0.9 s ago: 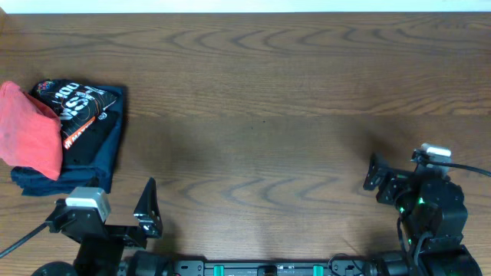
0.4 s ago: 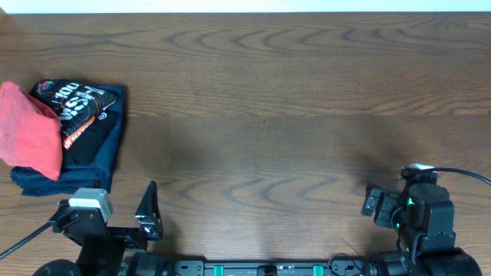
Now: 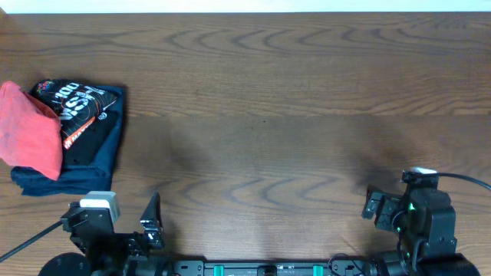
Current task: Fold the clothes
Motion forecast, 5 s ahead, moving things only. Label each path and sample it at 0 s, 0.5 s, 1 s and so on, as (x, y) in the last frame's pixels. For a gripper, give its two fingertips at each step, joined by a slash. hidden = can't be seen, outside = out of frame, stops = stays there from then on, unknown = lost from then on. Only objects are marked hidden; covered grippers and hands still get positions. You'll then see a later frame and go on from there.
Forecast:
robot's left gripper: (108, 190)/(158, 191) (113, 206)/(161, 207) (113, 208)/(161, 209) (113, 208)/(161, 209) (113, 208)/(161, 209) (105, 201)/(152, 193) (119, 179)/(162, 176) (125, 156)/(167, 154) stops
robot's right gripper: (370, 185)/(413, 194) (358, 160)/(401, 159) (351, 156)/(393, 151) stops

